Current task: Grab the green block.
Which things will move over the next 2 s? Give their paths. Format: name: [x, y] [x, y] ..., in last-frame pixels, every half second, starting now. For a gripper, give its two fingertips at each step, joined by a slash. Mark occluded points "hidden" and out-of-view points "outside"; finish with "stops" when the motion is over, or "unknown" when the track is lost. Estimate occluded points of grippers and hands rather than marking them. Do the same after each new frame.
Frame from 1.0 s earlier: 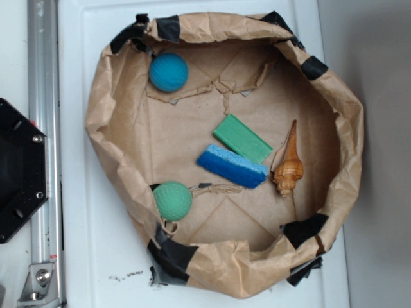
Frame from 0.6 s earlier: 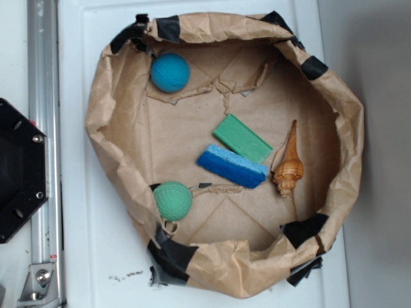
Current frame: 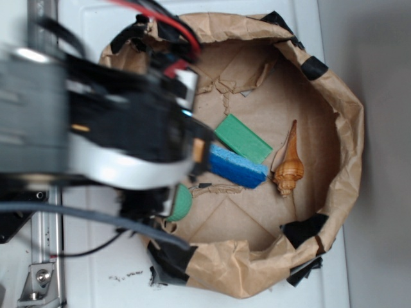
blue sponge: [232, 166] [232, 166] [232, 166] [245, 176] [261, 186]
orange spiral seashell: [288, 164] [288, 164] [288, 164] [292, 164] [297, 164]
black robot gripper: [187, 89]/[168, 200] [226, 80]/[182, 161] [225, 80]/[175, 139] [243, 96]/[204, 158] [248, 109]/[222, 170]

